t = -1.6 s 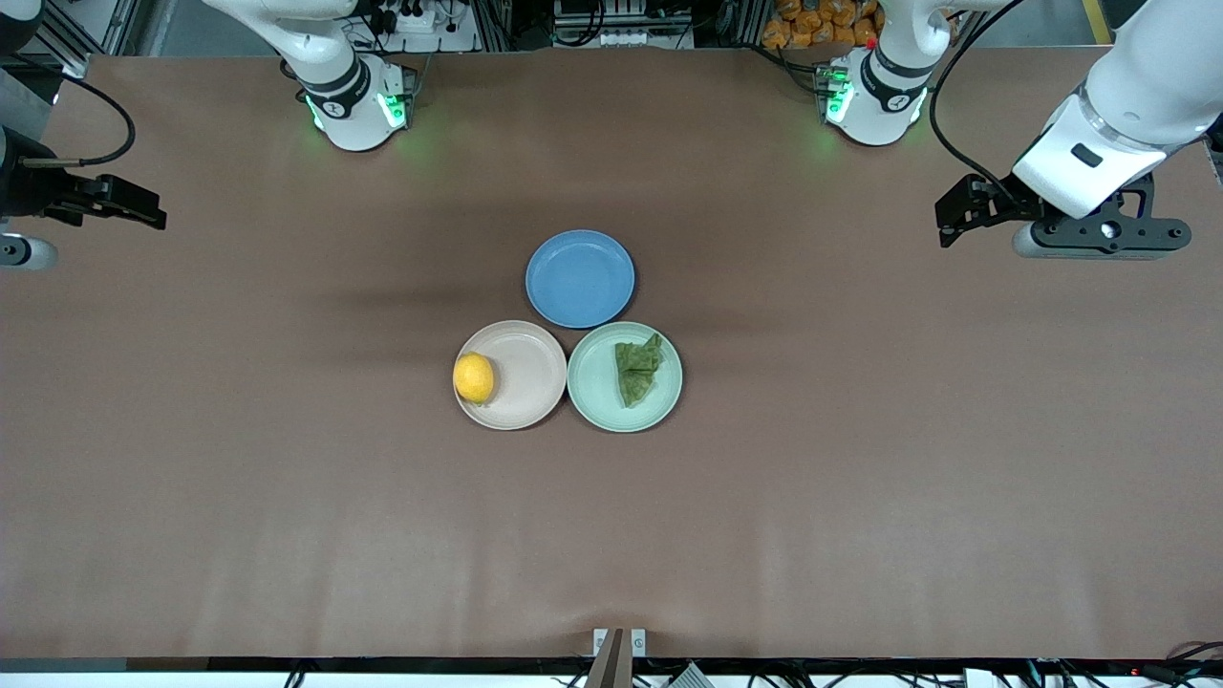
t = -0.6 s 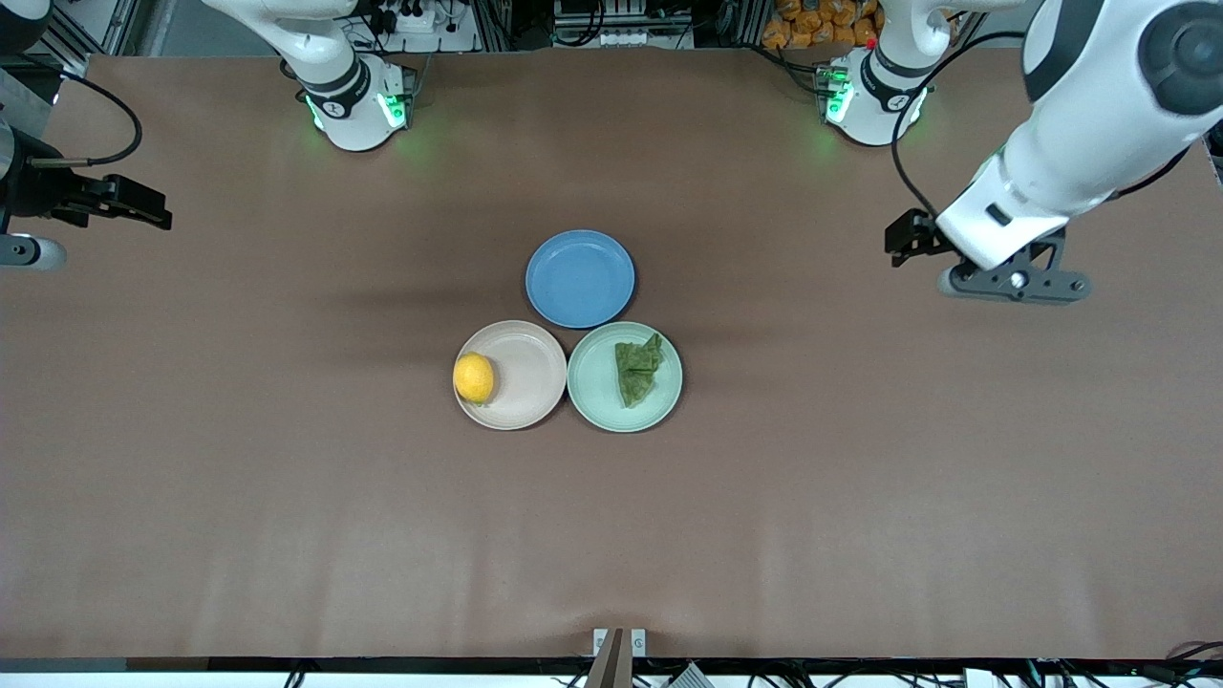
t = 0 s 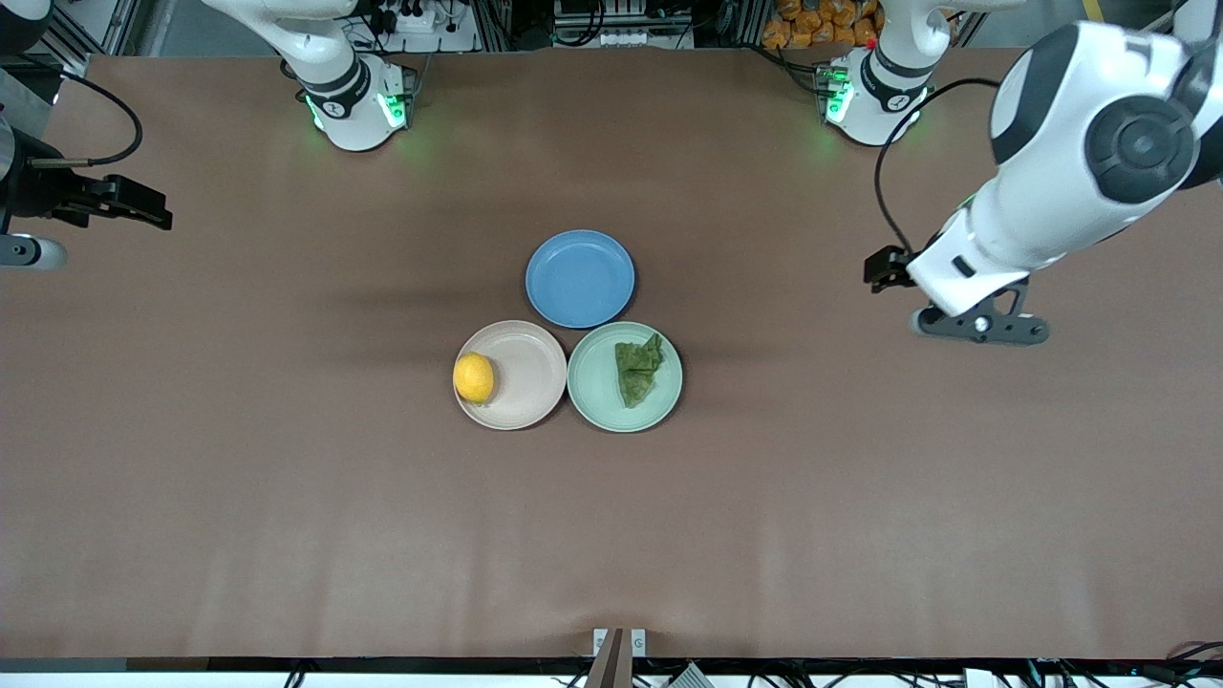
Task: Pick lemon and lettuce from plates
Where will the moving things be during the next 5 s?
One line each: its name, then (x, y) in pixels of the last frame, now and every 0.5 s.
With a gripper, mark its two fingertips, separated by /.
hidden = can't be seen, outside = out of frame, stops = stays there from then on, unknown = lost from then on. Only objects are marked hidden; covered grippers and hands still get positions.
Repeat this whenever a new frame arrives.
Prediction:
robot's left gripper: (877, 287)/(949, 293) (811, 320)/(877, 327) (738, 333)/(800, 331) (661, 349)/(717, 343) (626, 366)/(679, 357) (621, 366)/(672, 359) (623, 364)/(673, 357) (625, 362)/(674, 356) (620, 363)/(669, 357) (611, 368)/(660, 361) (614, 371)/(659, 364)
robot's right gripper: (92, 220)/(168, 222) (91, 221)/(168, 222) (91, 222)/(167, 224) (89, 225)/(166, 227) (89, 226)/(166, 228) (101, 227)/(175, 227) (196, 269)/(266, 259) (315, 310)/(377, 293) (377, 348)/(433, 328) (408, 377)/(460, 358) (429, 382)/(479, 364)

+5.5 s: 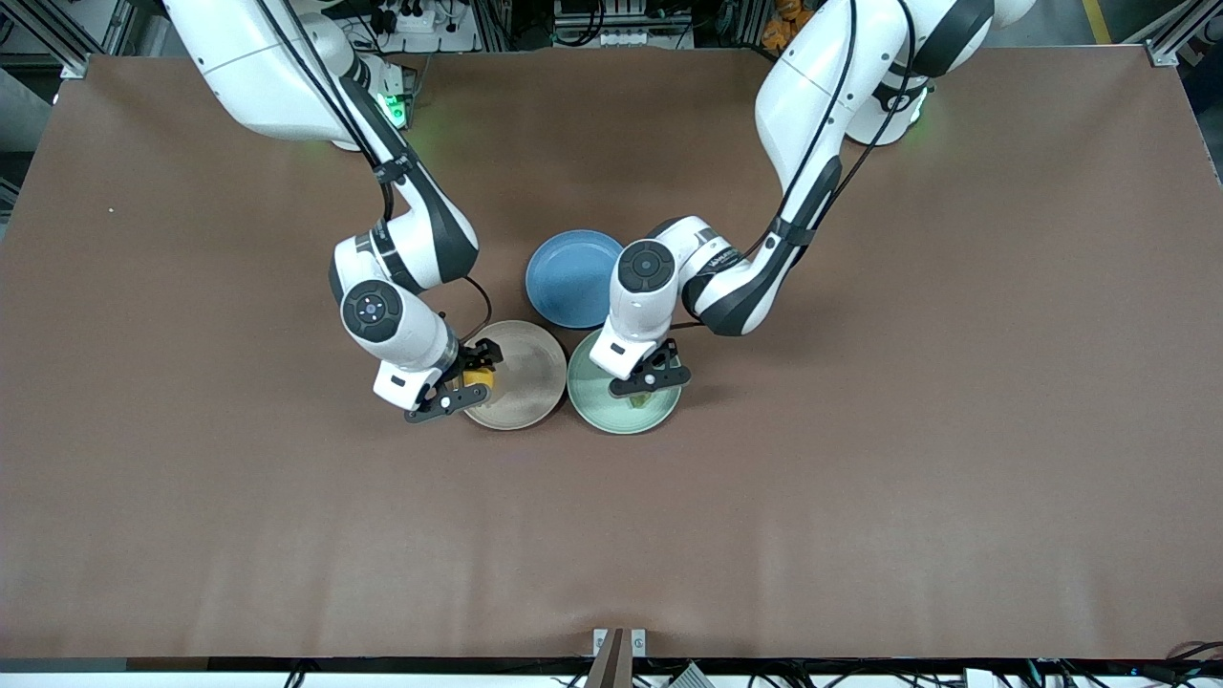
yellow lemon: (474, 378) (474, 378) (468, 380) (461, 381) (429, 388) (360, 399) (290, 394) (241, 380) (223, 357) (205, 333) (218, 340)
green lettuce leaf: (636, 369) (645, 376) (696, 386) (755, 397) (808, 398) (840, 387) (834, 380) (808, 386) stops
robot's left gripper: (628, 373)/(641, 370) (638, 374)/(641, 374) (675, 380)/(677, 379) (748, 405)/(750, 404) (804, 401)/(806, 400) (837, 384)/(842, 383) (831, 364)/(864, 360) (825, 372)/(880, 366) (828, 388)/(886, 381) (840, 383)/(902, 379) (911, 354)/(977, 353)
robot's right gripper: (441, 383)/(490, 366) (453, 384)/(501, 367) (461, 384)/(495, 372) (454, 380)/(489, 369) (420, 389)/(457, 379) (344, 404)/(385, 396) (271, 398)/(316, 394) (213, 384)/(260, 382) (170, 364)/(219, 362) (175, 327)/(222, 325) (200, 347)/(244, 346)

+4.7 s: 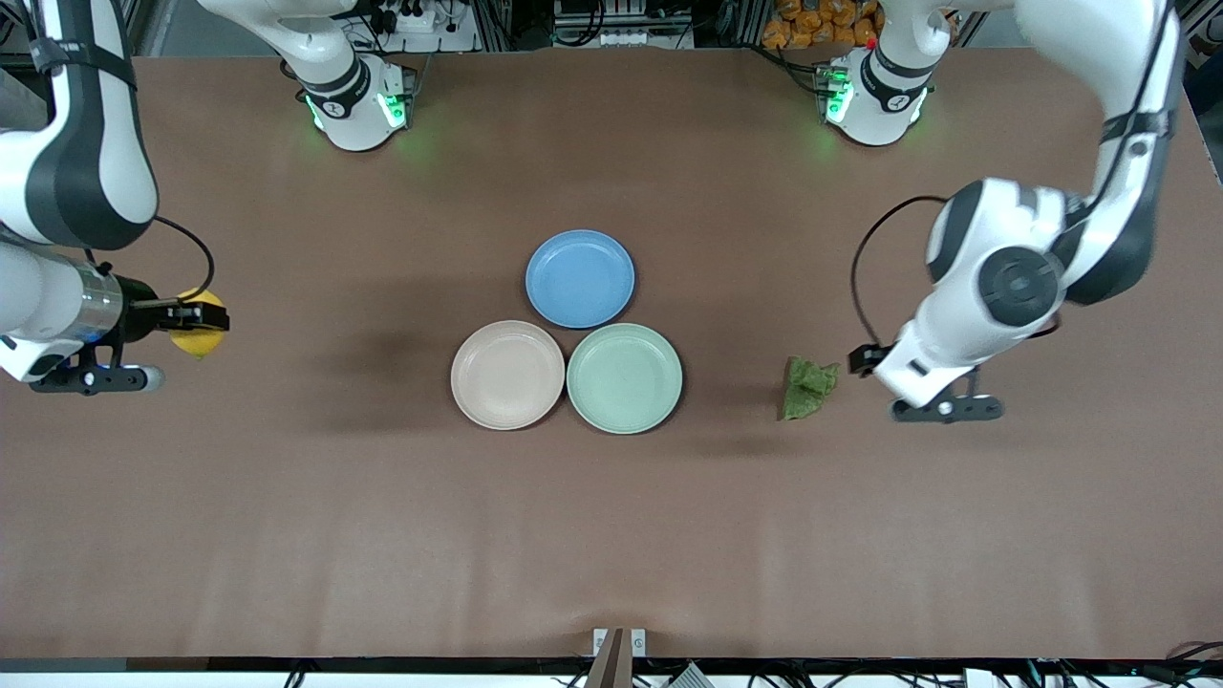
yellow lemon: (197, 323) (236, 353) (264, 366) (286, 380) stops
robot's left gripper: (867, 372)/(930, 369) (934, 339)/(1005, 338) (989, 287)/(1068, 285) (974, 254)/(1053, 256) (979, 241)/(1060, 244) stops
robot's right gripper: (179, 326)/(225, 325) (219, 356)/(260, 355) (248, 365)/(287, 364) (269, 381)/(306, 379) (266, 384)/(311, 382) (239, 383)/(291, 380) (197, 387)/(255, 384) (145, 364)/(209, 363) (100, 306)/(171, 307) (96, 268)/(170, 269) (97, 267)/(171, 268)

